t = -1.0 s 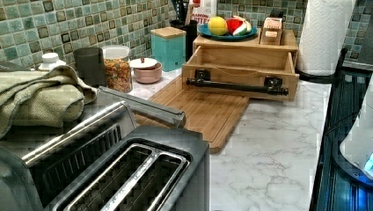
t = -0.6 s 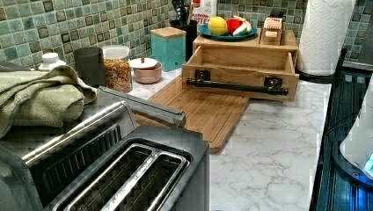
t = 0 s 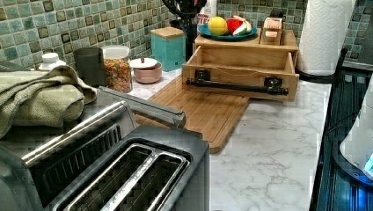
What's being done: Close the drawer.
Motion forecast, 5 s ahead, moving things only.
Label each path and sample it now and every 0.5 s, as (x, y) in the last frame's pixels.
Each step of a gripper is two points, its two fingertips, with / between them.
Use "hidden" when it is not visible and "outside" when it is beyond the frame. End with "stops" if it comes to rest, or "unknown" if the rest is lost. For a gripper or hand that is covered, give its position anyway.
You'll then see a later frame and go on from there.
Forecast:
wooden drawer with black handle: (241, 72) (241, 72) (241, 72) (241, 72) (241, 71) (242, 66) (244, 60) (245, 54) stops
black robot gripper: (190, 41)/(194, 40) (189, 67)/(192, 66) (210, 91)/(214, 90) (221, 99)/(224, 98) (222, 94)/(226, 93) (225, 88)/(228, 87) (227, 79)/(230, 78) (230, 69)/(233, 68) stops

